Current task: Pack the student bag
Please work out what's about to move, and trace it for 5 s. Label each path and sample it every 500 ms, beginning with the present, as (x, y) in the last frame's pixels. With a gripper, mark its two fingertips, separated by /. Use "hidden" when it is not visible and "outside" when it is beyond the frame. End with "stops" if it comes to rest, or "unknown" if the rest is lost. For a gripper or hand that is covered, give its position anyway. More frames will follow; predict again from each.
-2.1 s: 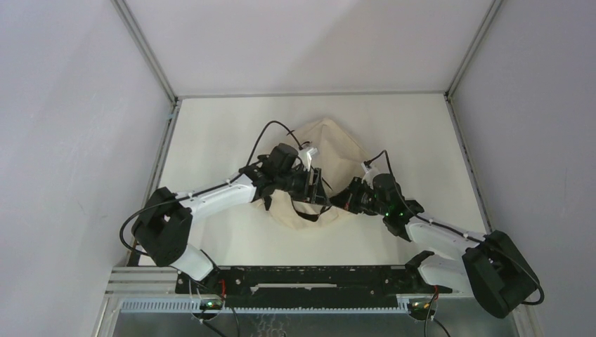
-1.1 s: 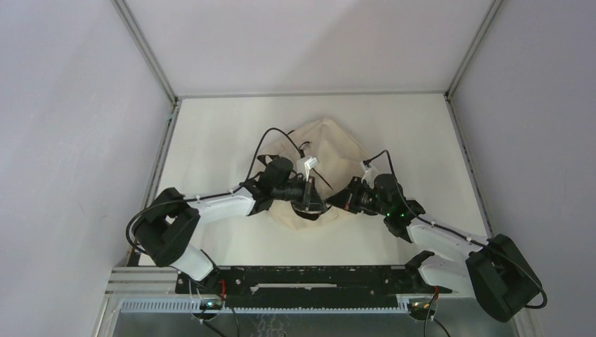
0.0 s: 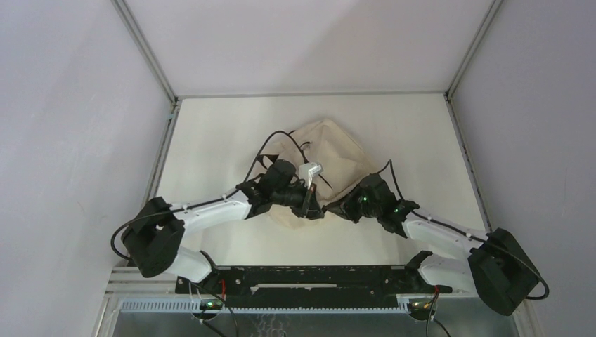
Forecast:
beige backpack with black zippers: (319, 173) (326, 171) (332, 172) (332, 172) (333, 172) (341, 174) (343, 174) (344, 174) (353, 172) stops
robot's left gripper: (324, 216)/(324, 216) (322, 214)/(322, 214) (324, 208)/(324, 208) (328, 209)/(328, 209) (328, 211)/(328, 211) (322, 203)/(322, 203) (323, 204)/(323, 204) (325, 203)/(325, 203) (321, 204)/(321, 204) (330, 185)/(343, 190) (344, 192)/(359, 193)
robot's right gripper: (328, 208)/(328, 208) (351, 200)/(351, 200) (365, 183)/(371, 190) (345, 196)/(354, 207) (346, 200)/(346, 200) (375, 191)/(380, 198) (360, 192)/(370, 206) (360, 199)/(360, 199) (389, 189)/(401, 205) (384, 186)/(400, 200) (387, 189)/(404, 203)

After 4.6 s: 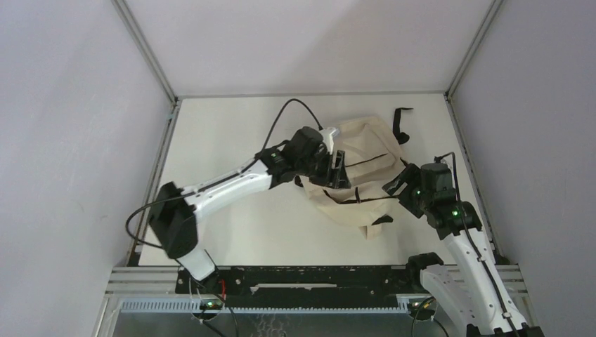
beige backpack with black zippers: (355, 172) (355, 172) (355, 172) (355, 172) (359, 173) (362, 175) (361, 175) (359, 177) (355, 180) (348, 185) (340, 191)
robot's left gripper: (335, 183)/(350, 186) (346, 193)/(360, 193) (358, 193)/(358, 193) (355, 194)/(355, 194) (339, 203)/(339, 203) (324, 194)/(324, 194) (325, 195)/(325, 195) (324, 196)/(324, 196) (312, 187)/(312, 187) (300, 181)/(300, 181) (280, 186)/(284, 185)
robot's right gripper: (385, 187)/(402, 201) (387, 190)/(404, 204) (385, 191)/(402, 206) (376, 192)/(384, 202) (392, 200)/(392, 200) (389, 192)/(405, 209) (344, 201)/(363, 194) (341, 206)/(350, 194) (343, 209)/(343, 209) (344, 211)/(344, 211) (311, 248)/(320, 226)

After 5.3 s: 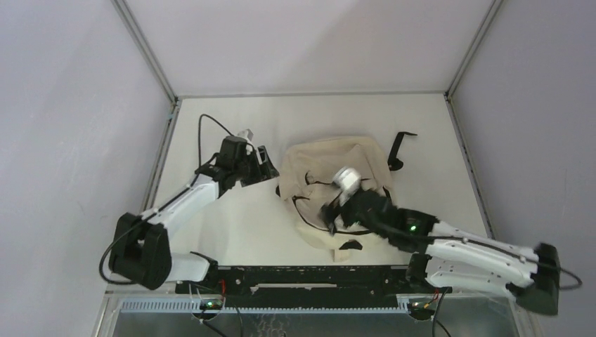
beige backpack with black zippers: (337, 193) (337, 193) (337, 193) (337, 193) (337, 193) (340, 193) (344, 193) (344, 193) (348, 194) (356, 195) (358, 195)
robot's left gripper: (261, 179)/(278, 174) (259, 173)/(276, 167) (252, 183)/(268, 178) (271, 185)/(285, 183) (296, 188)/(308, 187) (306, 188)/(313, 186) (312, 187)/(312, 187) (311, 184)/(311, 184) (304, 186)/(304, 186) (301, 191)/(312, 192) (322, 180)/(334, 193)
robot's right gripper: (320, 213)/(339, 195) (305, 159)/(319, 156) (306, 181)/(310, 180) (317, 177)/(317, 177) (313, 178)/(313, 178) (312, 179)/(312, 179) (315, 179)/(315, 179) (329, 179)/(329, 179) (348, 179)/(348, 179) stops

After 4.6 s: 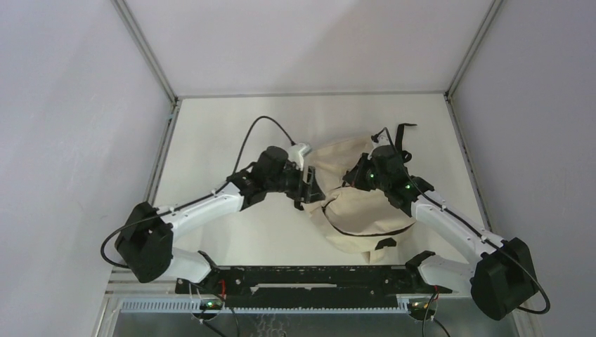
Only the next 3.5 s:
beige backpack with black zippers: (358, 195) (358, 195) (358, 195) (357, 196) (351, 200) (347, 200) (350, 171) (354, 144)
robot's left gripper: (311, 191)/(324, 196) (323, 177)/(335, 191) (330, 185)/(339, 198) (336, 192)/(336, 192) (323, 200)/(323, 200) (314, 200)/(314, 200) (318, 179)/(318, 179) (290, 108)/(315, 115)
robot's right gripper: (345, 177)/(345, 177) (344, 177)/(344, 177) (343, 178)/(343, 178) (350, 180)/(350, 180) (376, 180)/(376, 180) (387, 182)/(387, 182) (386, 155)/(386, 155) (402, 103)/(422, 118)

